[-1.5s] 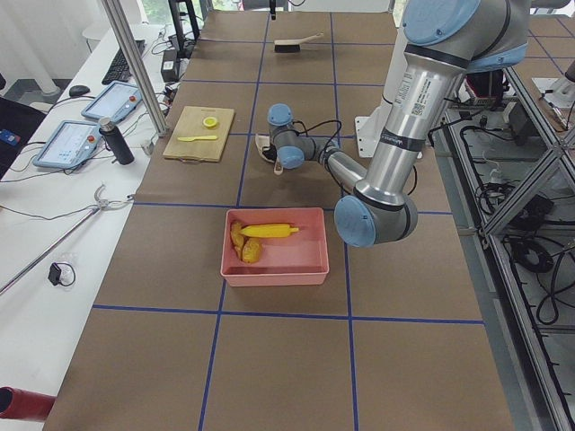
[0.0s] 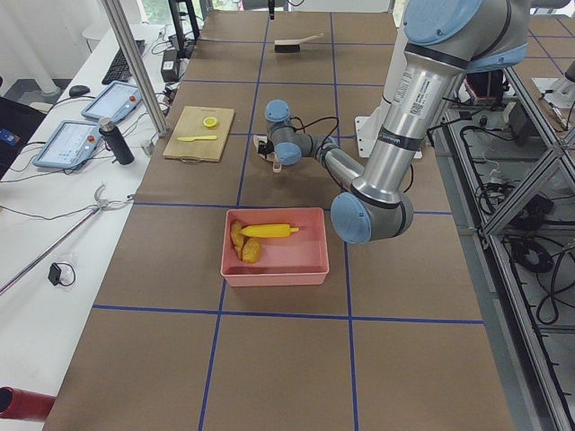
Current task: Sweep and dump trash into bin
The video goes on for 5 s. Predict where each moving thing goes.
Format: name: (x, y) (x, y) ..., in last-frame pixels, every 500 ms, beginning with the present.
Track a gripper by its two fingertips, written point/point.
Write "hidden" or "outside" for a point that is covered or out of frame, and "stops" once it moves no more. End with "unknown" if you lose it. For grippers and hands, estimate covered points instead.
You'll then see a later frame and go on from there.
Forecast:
robot's left gripper: (268, 157)/(287, 158) (260, 152)/(282, 154) (226, 169)/(250, 170) (220, 193)/(240, 183) (229, 221)/(242, 199) (251, 269)/(258, 241) (269, 309)/(275, 276) (276, 318)/(280, 284) stops
robot's right gripper: (273, 18)/(274, 9) (273, 18)/(273, 9) (273, 18)/(273, 9) (273, 18)/(273, 9) (272, 18)/(273, 9) (270, 18)/(270, 8) (267, 17)/(268, 8) (275, 12)/(279, 5) (283, 7)/(288, 1) (287, 6)/outside (288, 6)/outside

